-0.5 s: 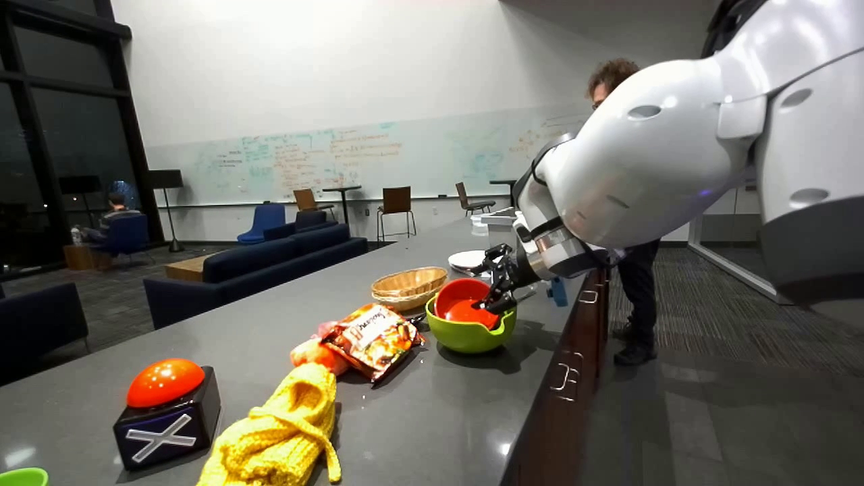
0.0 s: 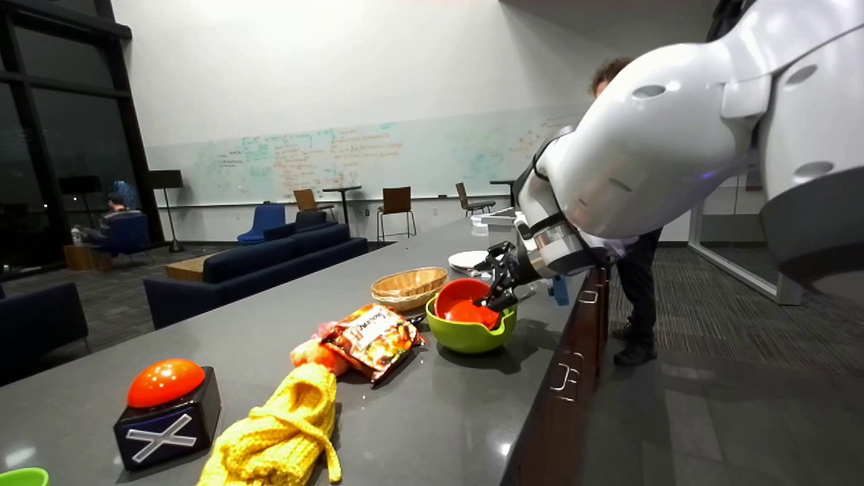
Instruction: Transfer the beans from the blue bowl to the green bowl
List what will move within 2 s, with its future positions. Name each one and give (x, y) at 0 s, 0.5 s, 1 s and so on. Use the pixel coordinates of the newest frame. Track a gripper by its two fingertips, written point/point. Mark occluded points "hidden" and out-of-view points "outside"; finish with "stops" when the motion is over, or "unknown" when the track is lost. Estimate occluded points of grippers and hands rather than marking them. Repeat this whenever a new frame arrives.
gripper: (475, 272)/(474, 306) (467, 243)/(459, 274) (476, 239)/(463, 263) (495, 250)/(477, 259) (503, 250)/(486, 235)

